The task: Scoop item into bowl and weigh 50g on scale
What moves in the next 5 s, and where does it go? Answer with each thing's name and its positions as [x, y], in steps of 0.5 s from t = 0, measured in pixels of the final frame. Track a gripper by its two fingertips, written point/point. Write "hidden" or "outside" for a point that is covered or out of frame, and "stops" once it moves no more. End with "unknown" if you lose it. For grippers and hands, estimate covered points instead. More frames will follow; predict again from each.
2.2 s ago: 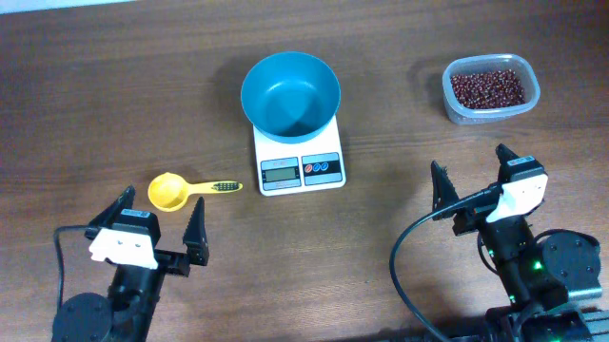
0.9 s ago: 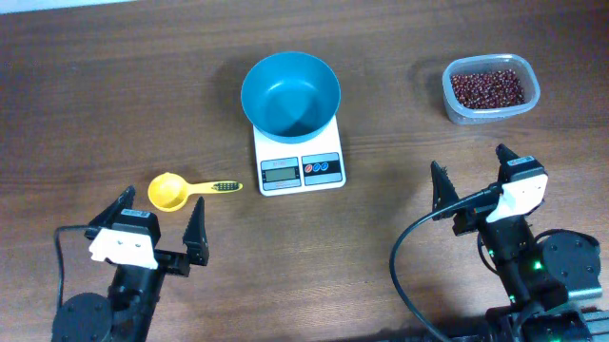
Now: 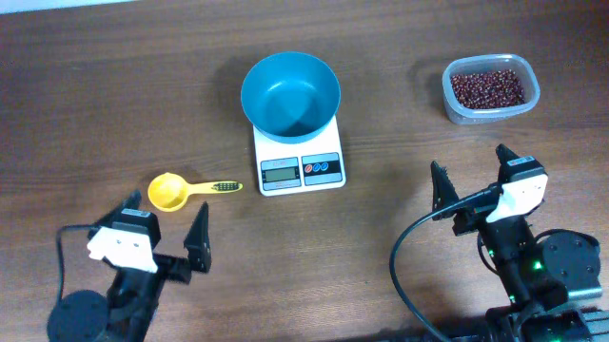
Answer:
robot's left gripper: [140, 195]/[205, 206] [144, 223]/[210, 241] [156, 235]/[219, 253] [154, 241]/[218, 260] [145, 231]/[211, 247] [187, 224]/[242, 255] [214, 237]/[259, 282] [194, 230]/[245, 256] [105, 224]/[171, 196] [103, 233]/[166, 195] [117, 235]/[176, 199]

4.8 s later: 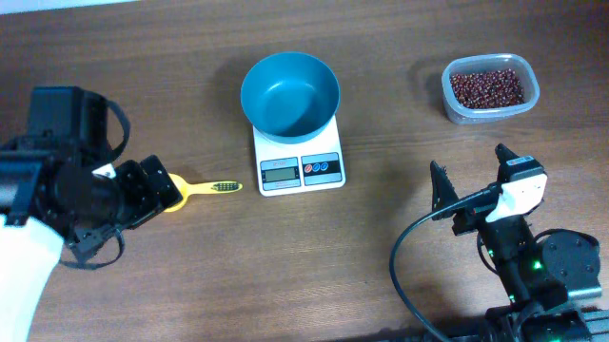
yellow measuring scoop: [187, 191] [187, 191] [187, 191] [187, 191] [187, 192] [187, 193] [186, 211] [191, 233] [187, 247] [178, 236] [176, 232]
robot's left gripper: [110, 232]/[170, 194] [120, 238]/[177, 200] [125, 243]/[172, 194] [125, 274]/[171, 225] [135, 252]/[169, 203] [157, 227]/[170, 206] [158, 220]/[158, 220] [163, 233]/[163, 233] [148, 231]/[148, 231] [131, 236]/[131, 236] [150, 231]/[150, 231]

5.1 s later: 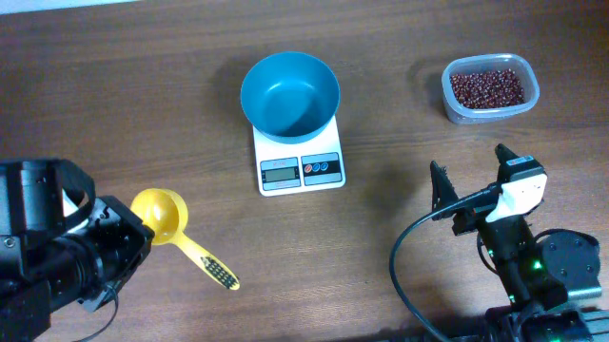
yellow measuring scoop: [177, 233] [176, 234] [176, 246] [183, 253] [191, 248] [197, 246] [195, 256] [194, 260] [198, 241] [217, 214] [261, 215]
robot's left gripper: [150, 233]/[150, 233] [147, 236]/[147, 236] [149, 249]/[149, 249] [151, 265]/[151, 265] [179, 260]/[179, 260] [179, 276]/[179, 276] [176, 301]/[176, 301] [170, 293]/[170, 293] [173, 259]/[173, 259] [194, 239]/[194, 239] [236, 233]/[236, 233]
robot's right gripper: [434, 163]/[495, 147] [434, 163]/[495, 147] [434, 163]/[495, 147] [434, 163]/[495, 147] [434, 163]/[495, 147] [434, 163]/[495, 147] [434, 163]/[495, 147] [382, 246]/[377, 242] [385, 231]/[377, 237] [342, 175]/[351, 191] [270, 223]/[285, 226]

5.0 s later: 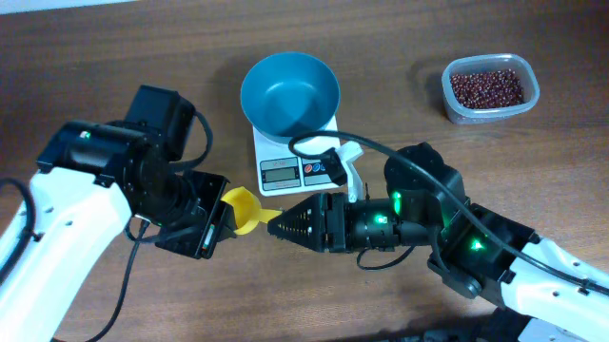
yellow measuring scoop: [261, 215] [271, 217] [278, 219] [277, 220] [285, 223] [333, 209] [419, 159] [475, 94] [465, 104] [457, 109] [456, 110]
robot's left gripper: [235, 233]/[235, 233] [251, 236]/[251, 236] [254, 239]/[254, 239] [253, 239]/[253, 239] [239, 278]/[261, 222] [233, 281]/[267, 220] [235, 230]/[277, 205] [304, 178]/[304, 178] [305, 173]/[305, 173] [315, 167]/[315, 167] [315, 162]/[315, 162]
robot's right gripper: [270, 227]/[285, 229] [274, 213]/[284, 219] [273, 219]/[278, 222] [276, 221]/[277, 222] [276, 218]/[276, 218] [364, 224]/[364, 224] [422, 154]/[422, 154] [475, 108]/[475, 108] [461, 118]/[462, 118] [456, 124]/[456, 124] [456, 124]/[456, 124]

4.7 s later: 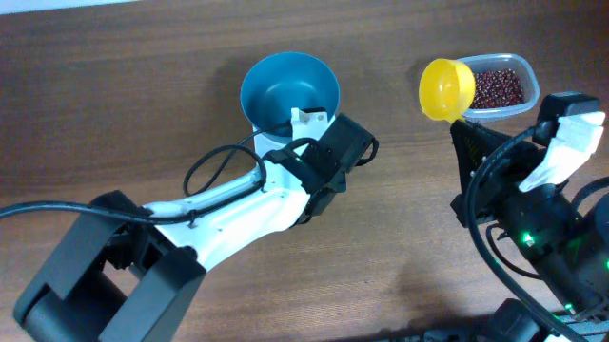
yellow measuring scoop: [457, 109] [456, 111] [455, 113] [457, 116] [455, 83] [475, 60] [496, 44] [492, 38] [492, 38] [492, 36] [449, 25]
robot's left gripper: [313, 162]/[313, 162] [315, 162]/[315, 162] [311, 166]/[311, 166] [286, 175]/[286, 175] [239, 165]/[243, 164] [316, 190]/[316, 190] [305, 163]/[305, 163] [313, 163]/[313, 163] [313, 163]/[313, 163] [309, 161]/[309, 161] [132, 114]/[211, 108]
robot's right gripper: [456, 124]/[456, 124] [456, 124]/[456, 124] [455, 127]/[455, 127] [454, 128]/[454, 128] [451, 98]/[451, 98] [491, 58]/[491, 58] [495, 52]/[495, 52] [488, 49]/[489, 49] [488, 49]/[489, 49] [489, 46]/[489, 46] [440, 37]/[440, 37]

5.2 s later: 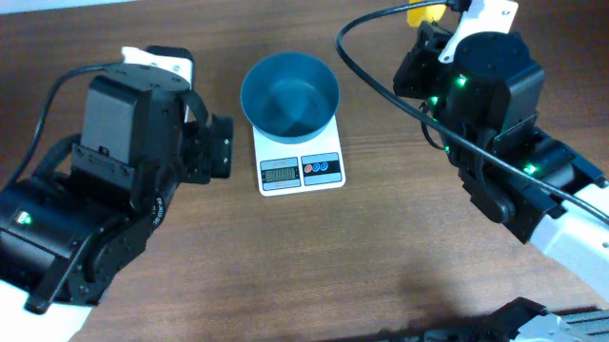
yellow measuring scoop: [428, 19] [421, 14] [412, 19] [419, 39] [430, 80] [421, 105] hidden hidden hidden hidden hidden
robot's left gripper: [138, 114]/[217, 122] [118, 110]/[191, 142] [180, 138]/[224, 195] [188, 131]/[239, 174] [181, 138]/[239, 178] stops
robot's right gripper: [424, 27]/[425, 27] [416, 23]/[416, 23] [408, 28]/[408, 28] [419, 43]/[420, 43] [436, 80]/[436, 80] [429, 133]/[429, 133] [470, 77]/[470, 77] [483, 67]/[484, 67] [485, 83]/[485, 83] [506, 88]/[506, 88] [472, 98]/[472, 98]

